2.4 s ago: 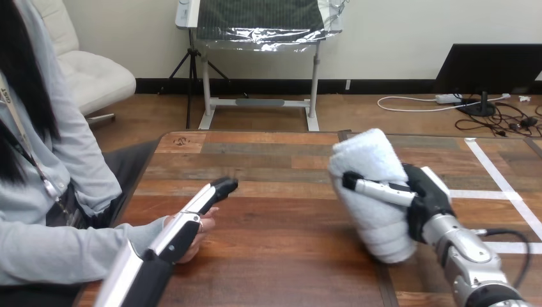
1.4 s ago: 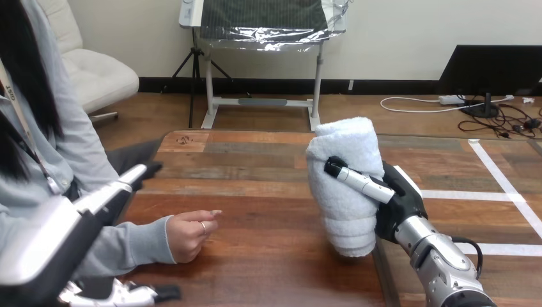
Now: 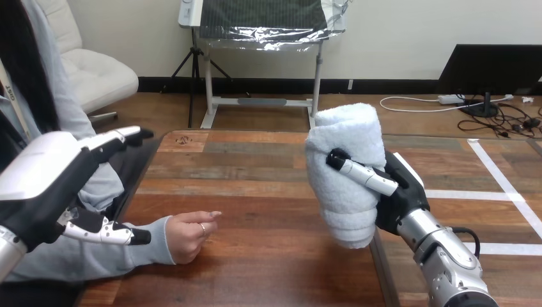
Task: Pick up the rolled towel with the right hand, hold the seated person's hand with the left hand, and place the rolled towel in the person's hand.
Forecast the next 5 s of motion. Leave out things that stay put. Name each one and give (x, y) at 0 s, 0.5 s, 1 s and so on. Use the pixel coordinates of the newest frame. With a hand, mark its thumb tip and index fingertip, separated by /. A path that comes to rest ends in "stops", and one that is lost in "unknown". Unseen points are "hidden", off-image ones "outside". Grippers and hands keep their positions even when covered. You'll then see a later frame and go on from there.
rolled white towel: (346, 175) (351, 165) (358, 153) (366, 153) (374, 153) (382, 153) (393, 158) (397, 159) (395, 162) (387, 173) (373, 189)
left robot hand: (150, 237)/(152, 133) (150, 252)/(156, 164) (151, 267)/(164, 187) (153, 277)/(165, 201) (154, 287)/(166, 215) (156, 294)/(167, 226) (155, 295)/(168, 227) (156, 294)/(168, 229) (161, 293)/(170, 233) (165, 293)/(173, 236) (169, 295)/(178, 238)
right robot hand: (329, 157)/(348, 148) (335, 148)/(355, 140) (343, 138)/(364, 129) (352, 139)/(373, 130) (361, 141)/(381, 131) (370, 143)/(390, 133) (381, 150)/(402, 139) (384, 152)/(405, 141) (383, 154)/(404, 144) (375, 163)/(394, 154) (361, 177)/(379, 167)
person's hand: (221, 214)/(213, 229) (223, 214)/(213, 230) (223, 216)/(214, 232) (224, 220)/(215, 234) (225, 223)/(215, 236) (226, 226)/(215, 239) (227, 227)/(216, 240) (231, 231)/(219, 245) (230, 243)/(217, 257) (231, 247)/(219, 262) (237, 245)/(235, 266)

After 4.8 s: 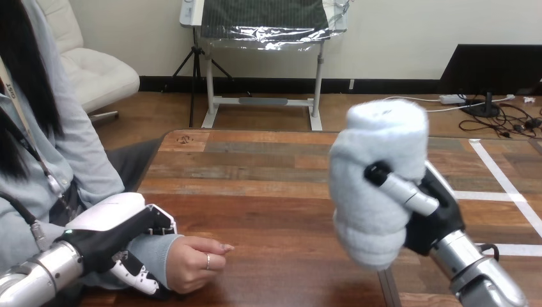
rolled white towel: (379, 183) (364, 196) (349, 202) (334, 208) (312, 215) (284, 218) (268, 211) (261, 205) (259, 200) (259, 197) (259, 194)
left robot hand: (166, 294)/(175, 237) (174, 296)/(181, 238) (178, 293)/(187, 233) (183, 281)/(192, 222) (190, 264)/(197, 205) (198, 246)/(204, 186) (201, 238)/(208, 177) (203, 236)/(209, 173) (205, 233)/(210, 169) (208, 230)/(212, 164) (211, 227)/(213, 161)
right robot hand: (367, 171)/(384, 163) (352, 184)/(370, 172) (337, 190)/(354, 178) (320, 195)/(337, 182) (295, 205)/(313, 186) (265, 216)/(285, 187) (245, 215)/(269, 180) (237, 211)/(262, 173) (234, 208)/(260, 168) (234, 203)/(261, 164) (234, 200)/(261, 161)
person's hand: (233, 248)/(220, 264) (241, 240)/(252, 270) (246, 227)/(264, 271) (249, 211)/(273, 259) (251, 193)/(278, 235) (241, 180)/(280, 227) (232, 173)/(265, 214) (225, 170)/(256, 198) (222, 167)/(253, 188) (221, 163)/(253, 182) (221, 161)/(253, 178)

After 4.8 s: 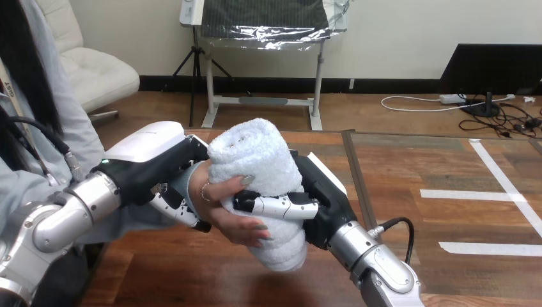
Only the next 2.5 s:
left robot hand: (210, 227)/(213, 161) (211, 226)/(214, 160) (213, 223)/(219, 152) (213, 226)/(223, 148) (213, 233)/(224, 147) (213, 240)/(225, 146)
right robot hand: (234, 200)/(261, 161) (233, 202)/(260, 161) (237, 201)/(264, 160) (254, 188)/(270, 153) (277, 169)/(273, 143) (300, 150)/(276, 134)

